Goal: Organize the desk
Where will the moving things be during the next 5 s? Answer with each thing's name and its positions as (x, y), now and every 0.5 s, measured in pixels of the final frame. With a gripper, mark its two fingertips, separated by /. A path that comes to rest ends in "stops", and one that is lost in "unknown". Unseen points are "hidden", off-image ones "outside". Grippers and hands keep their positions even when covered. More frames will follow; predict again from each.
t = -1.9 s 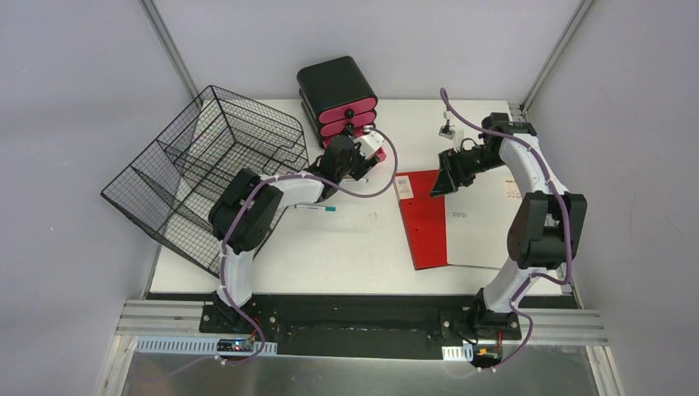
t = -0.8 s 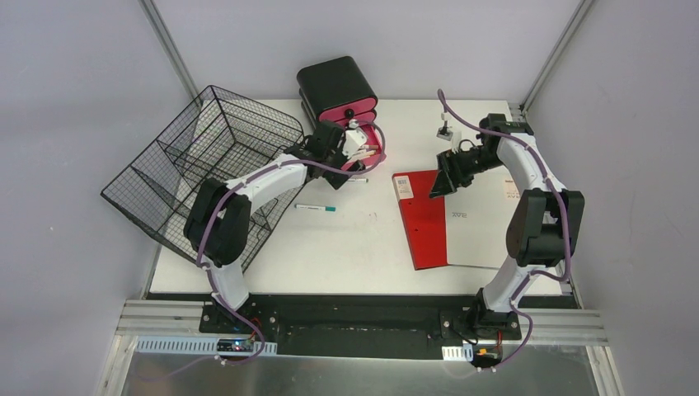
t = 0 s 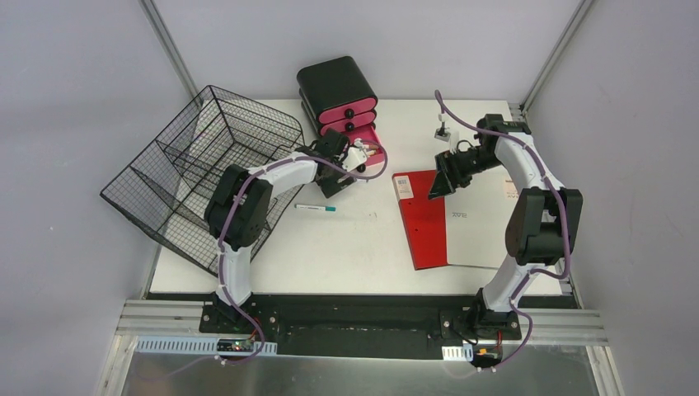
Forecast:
white marker with teal cap: (315, 207) (315, 207) (315, 207) (314, 206) (313, 205) (321, 195) (332, 182) (348, 159) hidden hidden hidden
robot's left gripper: (317, 168)/(329, 190) (322, 171)/(332, 190) (326, 185)/(334, 199) (323, 196)/(330, 210) (325, 200)/(327, 204) (327, 201)/(327, 201) (342, 176)/(342, 176) (350, 149)/(350, 150) (356, 153)/(356, 153) (355, 150)/(357, 154) (350, 136)/(361, 152)

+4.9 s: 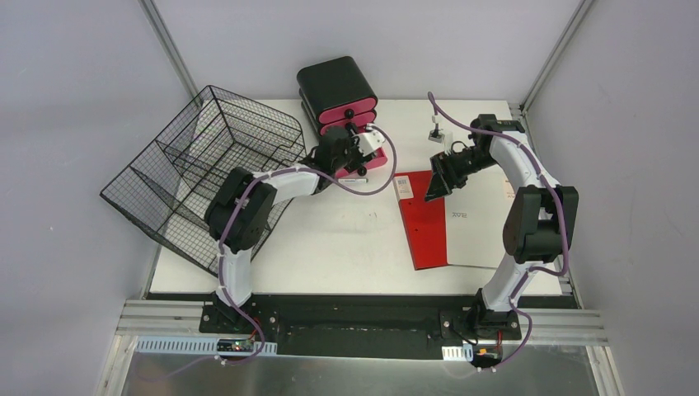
robot's left gripper: (351, 138)/(361, 153) (346, 154)/(346, 154) (335, 169)/(335, 169) (335, 172)/(335, 172) (331, 167)/(331, 167) (331, 162)/(335, 166) (350, 164)/(355, 172) (354, 178)/(359, 190) (353, 175)/(359, 187) (354, 164)/(361, 179) (356, 175)/(357, 176)

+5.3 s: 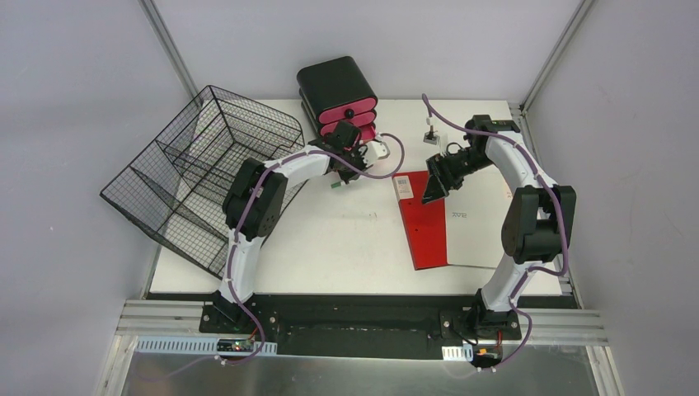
robot's left gripper: (359, 178)/(359, 178) (355, 179)/(356, 180) (358, 144)/(358, 144) (351, 142)/(351, 143) (345, 133)/(354, 147) (350, 131)/(359, 143) (360, 156)/(367, 168) (353, 179)/(360, 189) (356, 191)/(357, 192) (353, 190)/(353, 190) (359, 157)/(359, 157)

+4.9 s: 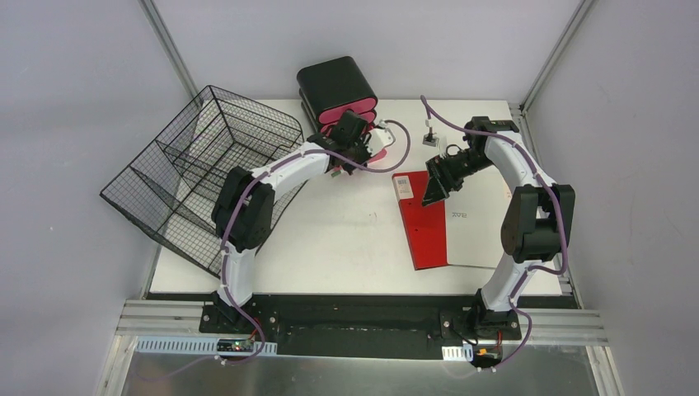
pink drawer with black knob: (355, 150) (355, 150) (355, 150) (355, 150) (355, 150) (355, 150) (353, 145) (347, 133) stops
robot's left gripper: (358, 163)/(358, 163) (355, 123)/(365, 139) (362, 141)/(373, 156) (374, 160)/(374, 161) (370, 179)/(370, 180) (361, 177)/(361, 177) (352, 162)/(354, 166) (343, 138)/(352, 151) (339, 136)/(351, 151) (339, 142)/(353, 157) (351, 151)/(369, 167)

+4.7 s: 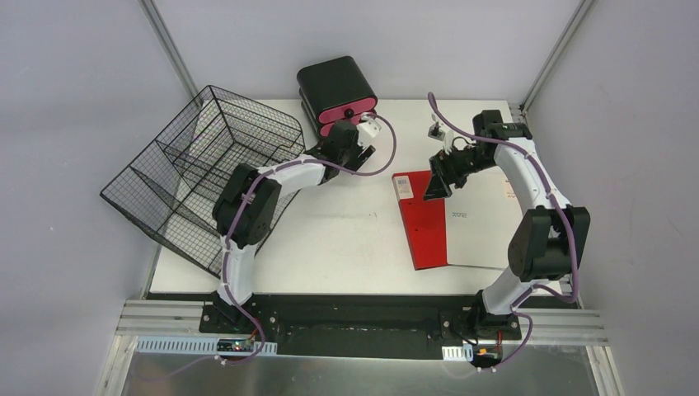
robot's left gripper: (342, 143)/(357, 158) (359, 168)/(377, 182) (378, 207)/(394, 220) (378, 224)/(394, 234) (372, 222)/(389, 234) (351, 216)/(371, 230) (348, 221)/(369, 234) (348, 223)/(369, 235) (353, 228)/(373, 238) (362, 230)/(381, 239) (370, 233)/(388, 240)
robot's right gripper: (424, 198)/(434, 187) (429, 195)/(440, 183) (436, 188)/(451, 173) (438, 192)/(452, 175) (449, 231)/(459, 202) (461, 246)/(468, 216) (459, 265)/(461, 234) (459, 260)/(458, 233) (459, 262)/(459, 252) (459, 259)/(459, 253) (474, 240)/(483, 228)

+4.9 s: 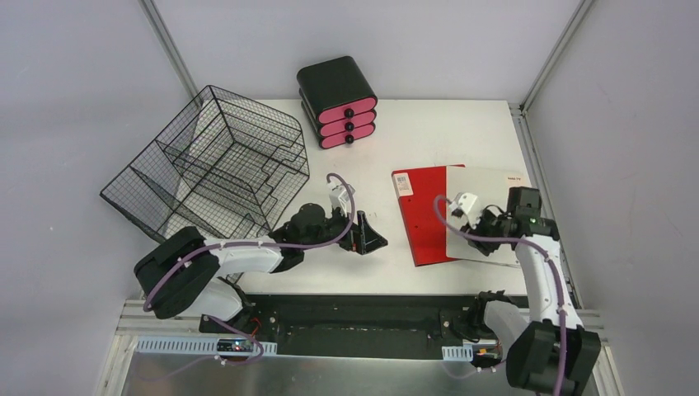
white folder: (488, 216) (488, 216) (488, 216) (488, 216) (486, 214) (483, 214) (482, 214) (478, 212) (459, 204) (450, 198) (441, 196)
robot's left gripper: (369, 233)/(387, 241) (379, 236)/(399, 237) (400, 230)/(415, 233) (431, 225)/(446, 227) (430, 226)/(449, 226) (428, 223)/(450, 223) (426, 224)/(449, 223) (423, 222)/(446, 221) (405, 217)/(431, 216) (390, 215)/(414, 217) (387, 209)/(406, 206)
robot's right gripper: (470, 243)/(476, 231) (476, 226)/(489, 219) (507, 226)/(527, 229) (512, 229)/(531, 234) (510, 231)/(526, 235) (503, 230)/(516, 233) (508, 227)/(525, 231) (505, 227)/(522, 231) (481, 224)/(496, 224) (469, 224)/(483, 221) (462, 223)/(477, 219)

